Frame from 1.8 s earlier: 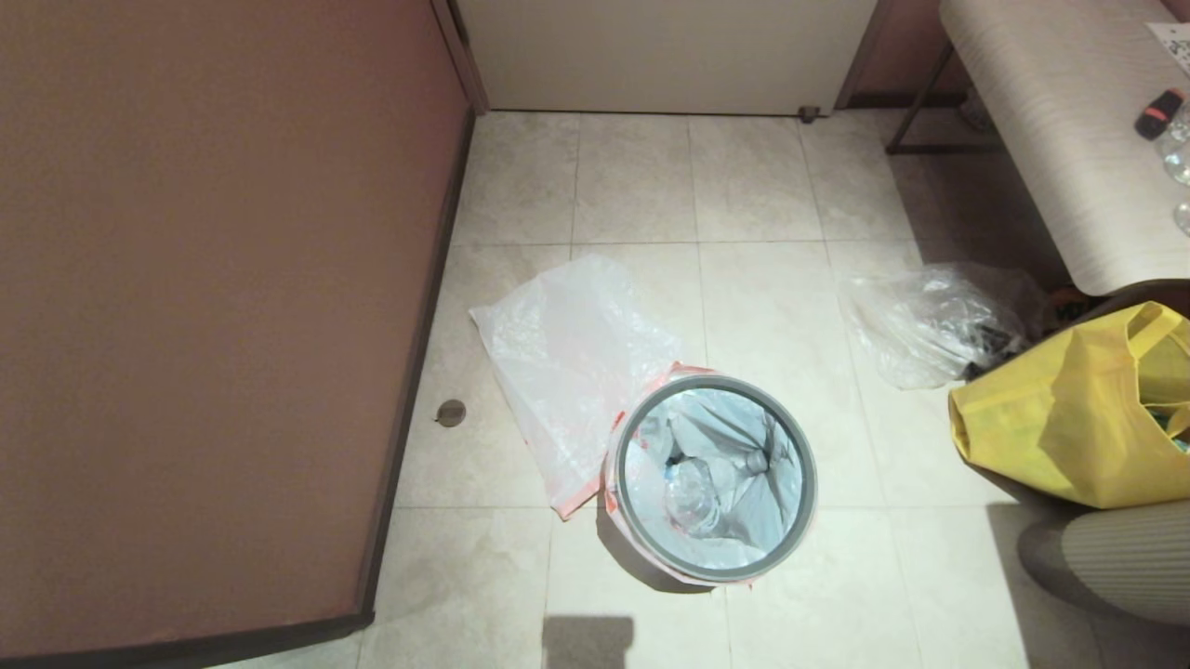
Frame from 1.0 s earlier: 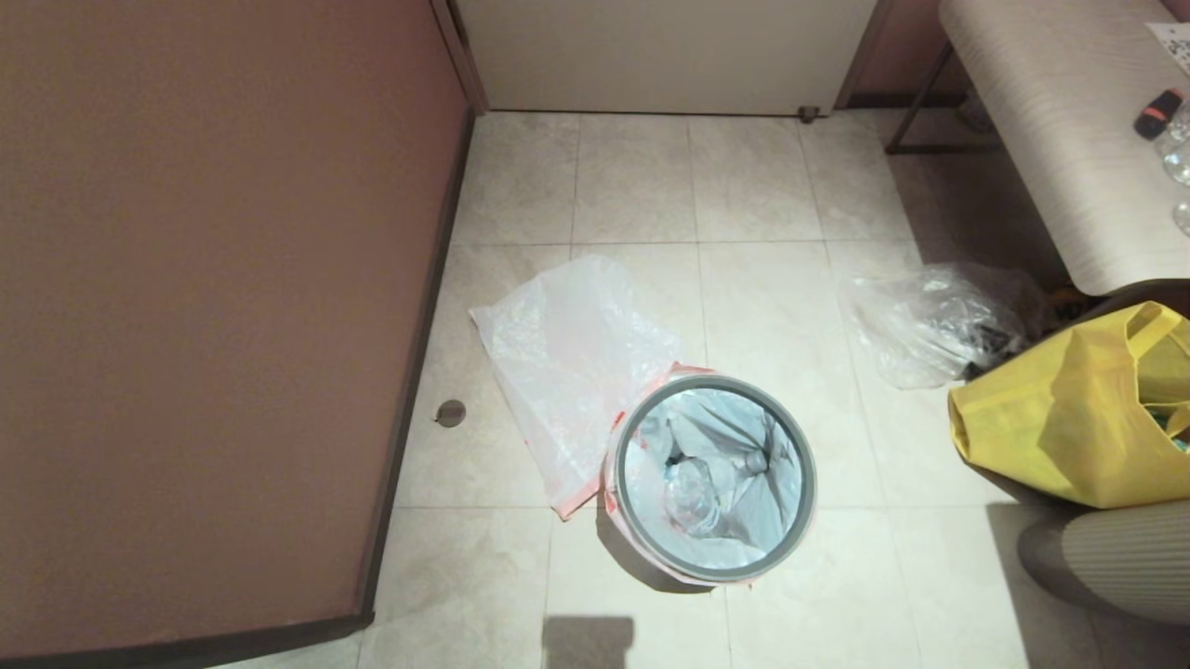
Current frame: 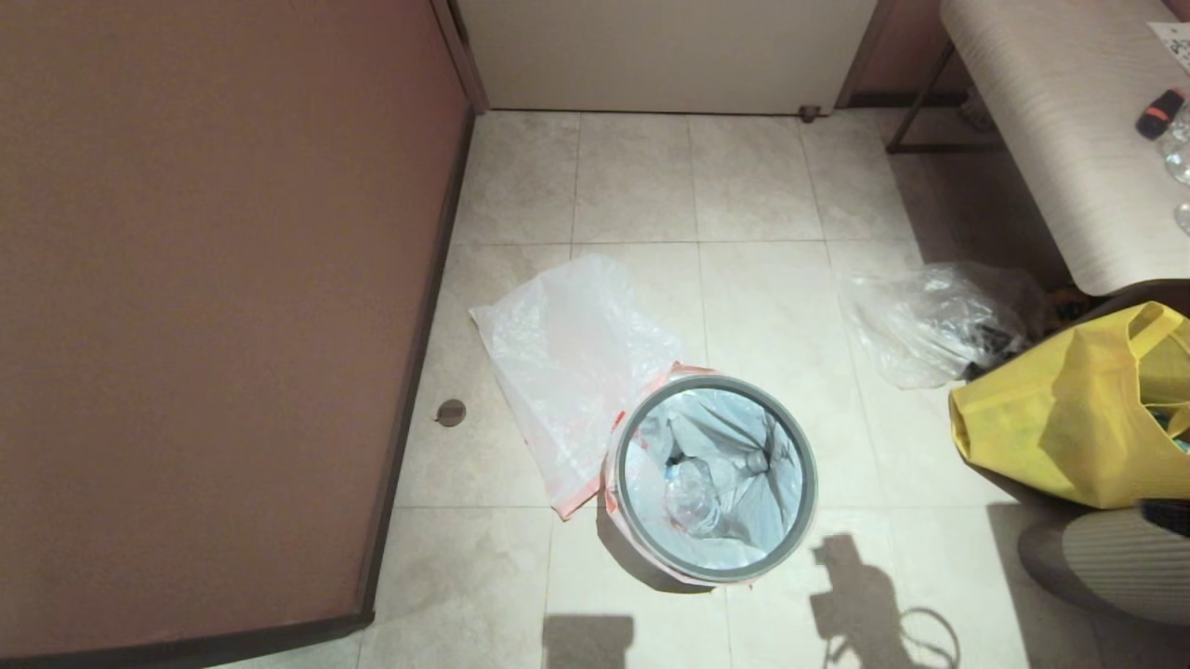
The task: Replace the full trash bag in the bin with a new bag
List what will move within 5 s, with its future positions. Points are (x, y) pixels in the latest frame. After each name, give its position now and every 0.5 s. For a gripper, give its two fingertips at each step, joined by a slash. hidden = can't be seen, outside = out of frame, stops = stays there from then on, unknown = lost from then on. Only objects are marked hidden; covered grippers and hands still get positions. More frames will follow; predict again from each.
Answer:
gray bin rim ring: (714, 478) (714, 478) (714, 478) (713, 478) (709, 492) (712, 496) (720, 489) (715, 496) (648, 528) (539, 540) (541, 528)
full white trash bag: (710, 478) (710, 478) (710, 478) (709, 478) (706, 490) (715, 496) (731, 491) (743, 488) stops
black trash bin: (708, 483) (708, 483) (708, 483) (708, 483) (705, 494) (713, 497) (730, 493) (744, 490) stops
robot's right gripper: (1142, 499)/(1145, 498) (917, 472)/(918, 471) (848, 469)/(854, 468) (789, 466)/(836, 454) (802, 467)/(807, 465) (799, 447)/(805, 446) (809, 442)/(814, 441) (820, 458)/(832, 455) (822, 465)/(879, 456) (796, 451)/(876, 439) (790, 465)/(879, 448)

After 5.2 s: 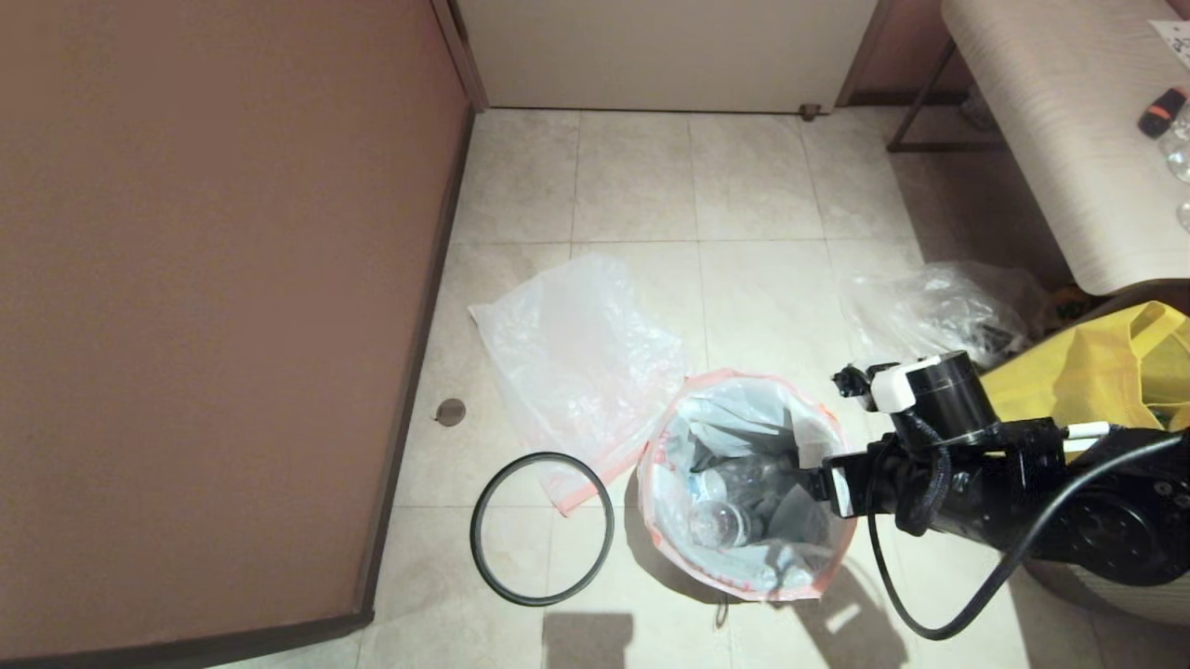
full white trash bag: (747, 487) (747, 487) (745, 487) (742, 487) (739, 469) (800, 371) (912, 278) (914, 287) (872, 330) (856, 364) (870, 368)
robot's right gripper: (800, 470)/(888, 456) (792, 480)/(871, 470) (788, 479)/(813, 473) (791, 476)/(792, 476) (788, 432)/(789, 433) (863, 254)/(865, 255) (1060, 47)/(1061, 49) (1061, 59)/(1062, 61) (949, 230)/(950, 231) (904, 303)/(933, 317) (1006, 370)/(1096, 371)

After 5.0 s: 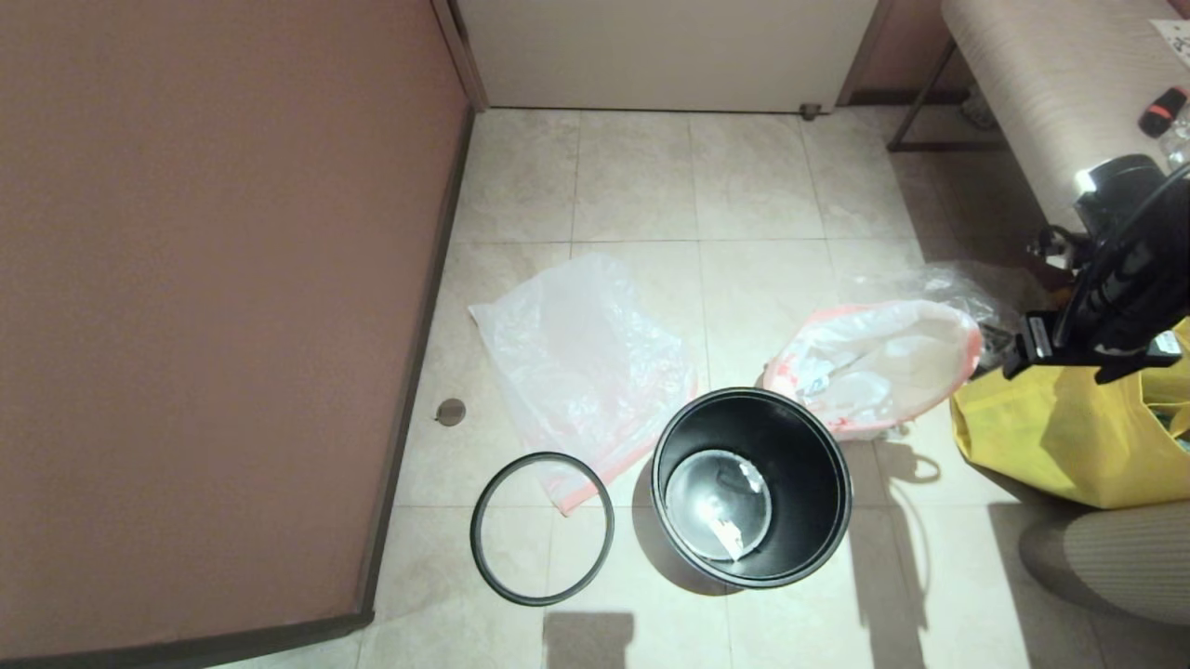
robot's left gripper: outside outside outside outside outside outside outside outside (279, 380)/(281, 382) (543, 423)/(545, 424) (591, 441)/(601, 449)
robot's right gripper: (1006, 370)/(1096, 371) (1114, 452)/(1117, 452) outside outside outside outside outside stops

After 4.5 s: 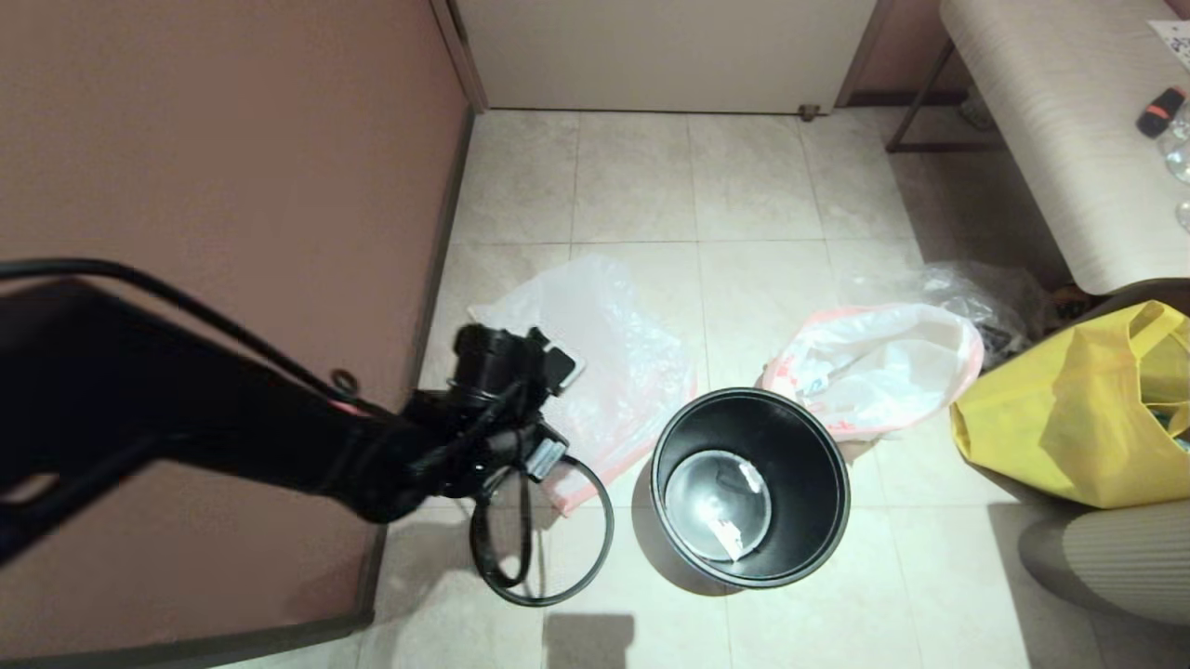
gray bin rim ring: (541, 528) (541, 528) (541, 528) (534, 531) (524, 535) (517, 536) (499, 544) (481, 556) (470, 563) stops
empty white trash bag: (578, 377) (578, 377) (578, 377) (578, 377) (577, 379) (576, 380) (570, 386) (560, 390) stops
robot's left gripper: (534, 418)/(535, 419) (591, 441)/(599, 447) (595, 453)/(622, 480) (578, 464)/(611, 498) (557, 444)/(593, 479) (555, 444)/(593, 479) (535, 442)/(575, 474) (508, 466)/(548, 500) (523, 451)/(563, 488) (534, 442)/(574, 478) (537, 455)/(578, 490)

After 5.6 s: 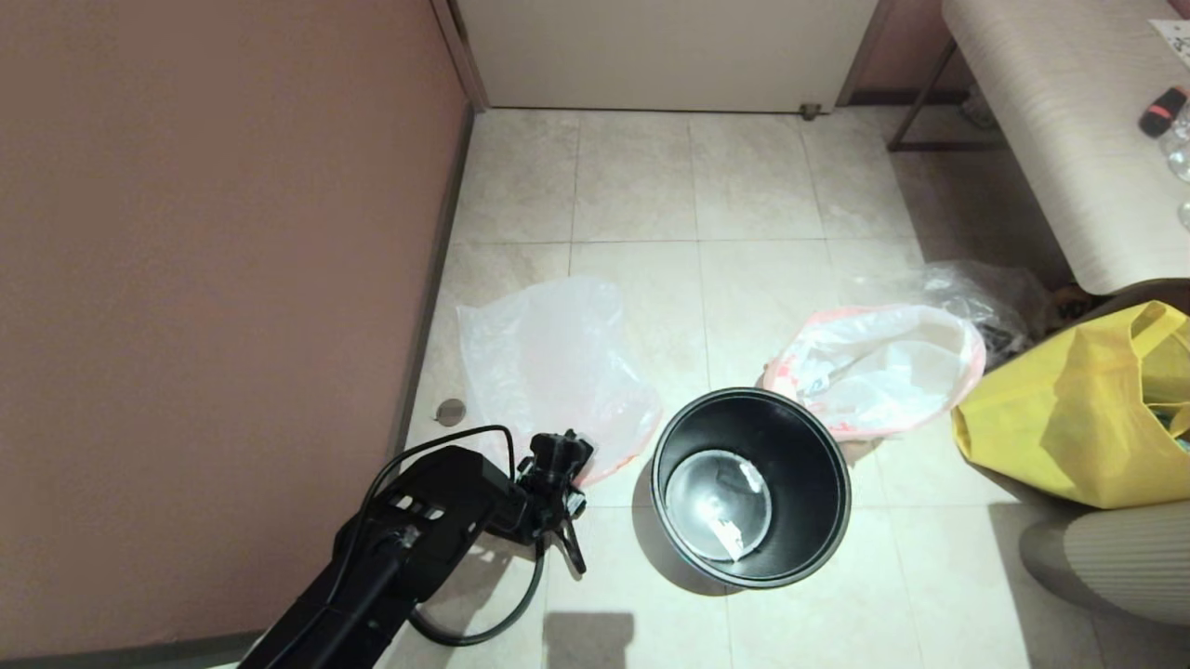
gray bin rim ring: (470, 563) (470, 563) (470, 563) (482, 548) (493, 529) stops
empty white trash bag: (554, 392) (554, 391) (552, 388) (557, 380) (557, 360) (557, 348) (558, 346) (557, 347) (542, 359) (518, 352) (497, 317)
robot's left gripper: (537, 462)/(579, 495) (533, 464)/(574, 496) (547, 481)/(555, 487) (555, 472)/(555, 473) (548, 422)/(549, 423) (539, 402)/(540, 402) (537, 381)/(538, 382) (536, 379)/(537, 379) (508, 315)/(509, 315) (472, 235)/(474, 235) (443, 151)/(446, 152)

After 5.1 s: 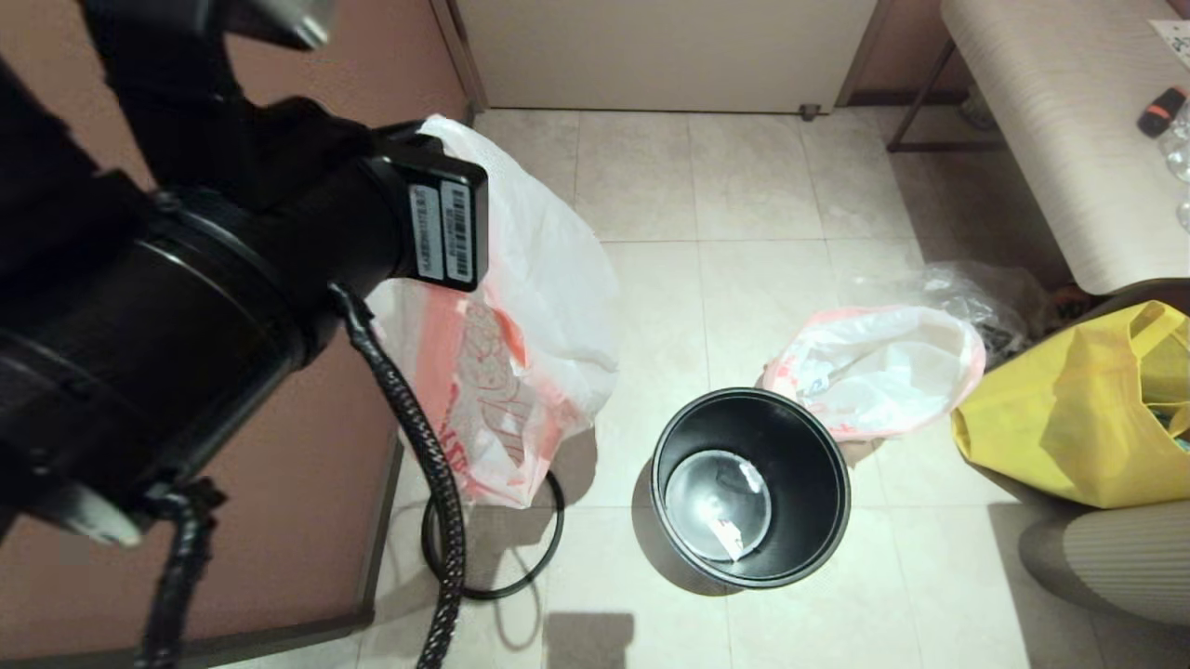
empty white trash bag: (495, 312) (544, 278) (557, 350) (544, 460) (615, 539) (692, 482) (762, 455) (722, 468) (730, 519) (727, 565) (707, 591)
robot's left gripper: (437, 134)/(441, 135) (437, 31)/(441, 32) (389, 56)/(392, 54) (385, 275)/(388, 274) (635, 354)/(640, 355) (801, 219)/(805, 218) (882, 275)/(886, 275) (831, 353)/(835, 353) (796, 396)/(800, 397) (775, 436)/(778, 437) (759, 490)/(762, 491)
robot's right gripper: outside outside outside outside outside outside outside outside (958, 436)/(960, 437) (843, 462)/(844, 462) (773, 528)/(774, 528)

